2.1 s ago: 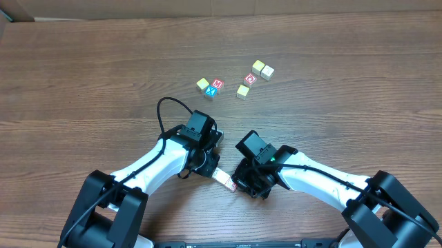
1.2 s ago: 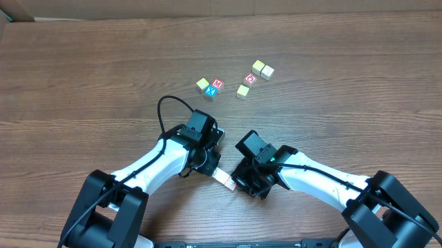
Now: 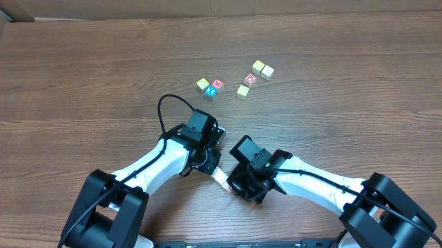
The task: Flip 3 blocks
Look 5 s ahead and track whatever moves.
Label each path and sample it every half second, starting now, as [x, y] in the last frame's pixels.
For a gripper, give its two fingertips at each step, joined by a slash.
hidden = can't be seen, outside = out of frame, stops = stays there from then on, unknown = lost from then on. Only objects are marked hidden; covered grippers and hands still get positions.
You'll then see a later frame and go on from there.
robot's right gripper: [234, 192]/[234, 192] [233, 193]/[233, 193] [232, 193]/[232, 193] [230, 195]/[230, 195] [230, 195]/[230, 195] [231, 196]/[231, 196] [231, 196]/[231, 196] [231, 196]/[231, 196] [229, 195]/[229, 195] stops

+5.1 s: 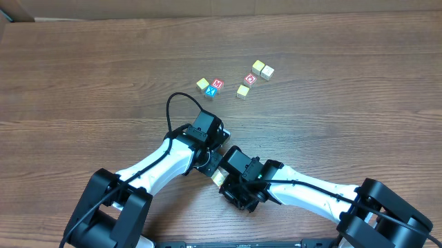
robot's left gripper: [211, 164]/[211, 164] [213, 161]/[213, 161] [215, 159]/[215, 159] [217, 158]/[217, 158] [217, 158]/[217, 158] [220, 158]/[220, 158] [221, 158]/[221, 158] [223, 158]/[223, 158] [224, 158]/[224, 158] stops
robot's right gripper: [227, 198]/[227, 198] [227, 198]/[227, 198] [227, 198]/[227, 198] [226, 199]/[226, 199] [221, 203]/[221, 203] [221, 204]/[221, 204] stops

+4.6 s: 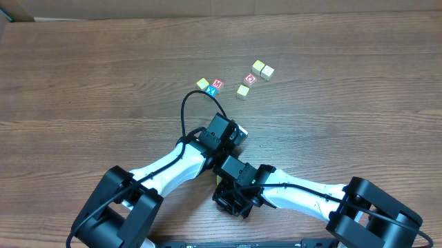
robot's left gripper: [227, 159]/[227, 159] [227, 158]/[227, 158] [229, 157]/[229, 157] [229, 158]/[229, 158] [229, 158]/[229, 158] [229, 159]/[229, 159] [229, 159]/[229, 159] [227, 158]/[227, 158] [227, 157]/[227, 157] [214, 148]/[214, 148] [183, 142]/[183, 142]
robot's right gripper: [219, 206]/[219, 206] [219, 206]/[219, 206] [219, 206]/[219, 206] [220, 206]/[220, 206] [220, 208]/[220, 208] [219, 211]/[219, 211] [220, 215]/[220, 215] [220, 216]/[220, 216] [220, 216]/[220, 216] [223, 217]/[223, 218] [247, 204]/[247, 204]

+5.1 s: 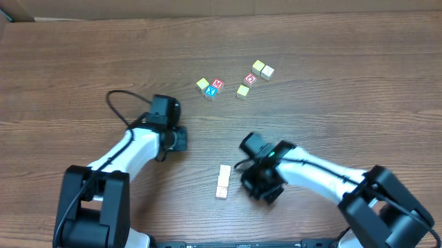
robot's left gripper: [175, 144]/[175, 144] [161, 161]/[162, 161] [137, 130]/[149, 129] [111, 169]/[156, 172] [111, 181]/[156, 184] stops
robot's right gripper: [251, 196]/[251, 196] [291, 155]/[298, 163] [303, 87]/[333, 107] [338, 98]/[376, 118] [336, 104]/[375, 124] [334, 103]/[373, 123] [343, 110]/[383, 130] [391, 177]/[437, 191] [355, 140]/[398, 138] [324, 136]/[365, 129] [315, 141]/[355, 133]

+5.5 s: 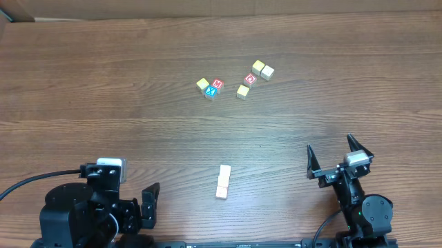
robot's left gripper: [111, 181]/[155, 184] [111, 181]/[155, 184] [111, 181]/[155, 184] [109, 181]/[154, 183] [109, 153]/[154, 157] [138, 140]/[175, 145] [133, 146]/[168, 146] stops

